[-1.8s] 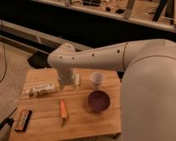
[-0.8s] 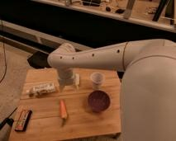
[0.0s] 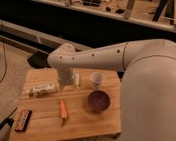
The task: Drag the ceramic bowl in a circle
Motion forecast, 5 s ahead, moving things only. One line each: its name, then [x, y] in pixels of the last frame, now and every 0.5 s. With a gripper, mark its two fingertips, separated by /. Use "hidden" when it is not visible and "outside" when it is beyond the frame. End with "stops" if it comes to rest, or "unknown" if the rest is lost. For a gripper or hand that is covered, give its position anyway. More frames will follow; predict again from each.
robot's right gripper: [61, 93]/[78, 91] [61, 93]/[78, 91] [61, 93]/[78, 91] [61, 93]/[78, 91] [62, 93]/[79, 91] [74, 89]/[90, 90] [82, 92]/[98, 94] [81, 94]/[97, 94] [81, 93]/[96, 94] [80, 93]/[95, 95] [80, 95]/[94, 97]

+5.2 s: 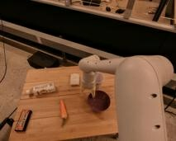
purple ceramic bowl: [99, 101] [96, 99] [94, 96] [91, 94] [83, 95] [79, 100] [80, 108] [88, 112] [94, 109] [98, 100] [93, 96]
robot's right gripper: [82, 96]/[94, 97] [86, 96]/[91, 97] [85, 96]/[90, 97] [78, 95]/[82, 95] [70, 97]/[75, 97] [66, 102]/[71, 102] [67, 108]/[72, 108] [76, 109]/[81, 110] [87, 103]/[92, 105] [90, 95]/[95, 96] [82, 90]/[87, 91]

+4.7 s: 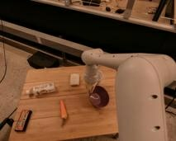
purple ceramic bowl: [99, 97] [89, 96] [80, 96] [79, 106] [85, 113] [98, 115] [109, 115] [108, 106] [102, 98] [91, 95] [80, 98]
robot's right gripper: [87, 93]/[91, 94] [78, 90]/[82, 90] [67, 98]/[72, 98] [63, 109]/[68, 110] [71, 119]/[76, 120] [88, 119]/[94, 120] [96, 112]/[101, 113] [96, 103]/[101, 103] [89, 98]/[94, 98] [78, 98]/[83, 97] [69, 104]/[74, 103]

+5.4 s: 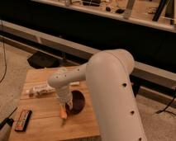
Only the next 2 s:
purple ceramic bowl: [75, 103] [78, 109] [86, 112] [93, 114] [98, 115]
robot's right gripper: [66, 111]/[70, 110] [68, 118]/[73, 117] [75, 123]/[80, 121] [82, 122]/[87, 121] [86, 117]/[92, 116]

